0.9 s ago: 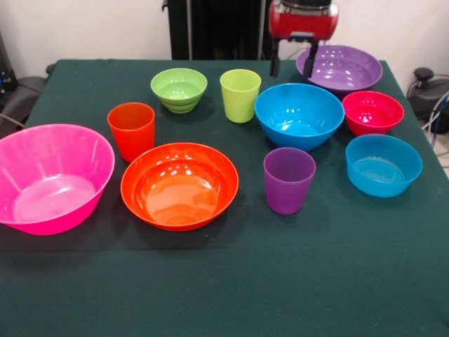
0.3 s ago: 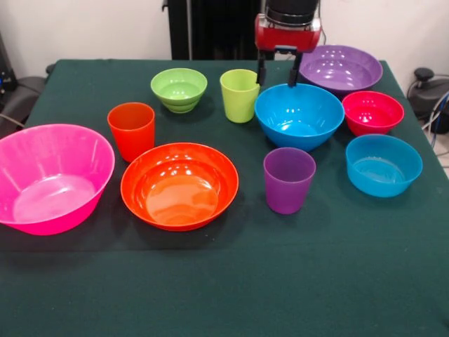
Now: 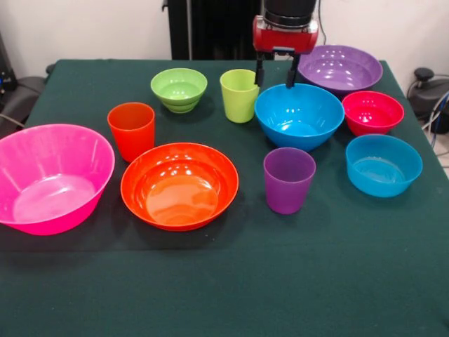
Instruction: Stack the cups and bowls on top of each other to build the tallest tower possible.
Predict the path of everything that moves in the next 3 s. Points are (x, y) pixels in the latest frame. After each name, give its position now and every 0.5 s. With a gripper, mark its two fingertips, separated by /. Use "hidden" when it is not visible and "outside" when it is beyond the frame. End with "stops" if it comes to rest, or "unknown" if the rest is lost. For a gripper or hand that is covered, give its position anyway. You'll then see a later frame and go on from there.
gripper: (288, 87)/(265, 85) (293, 79)/(270, 77) (317, 51)/(292, 49) (326, 35)/(300, 33) (325, 59)/(297, 55) (313, 88)/(286, 83) (314, 116)/(288, 110)

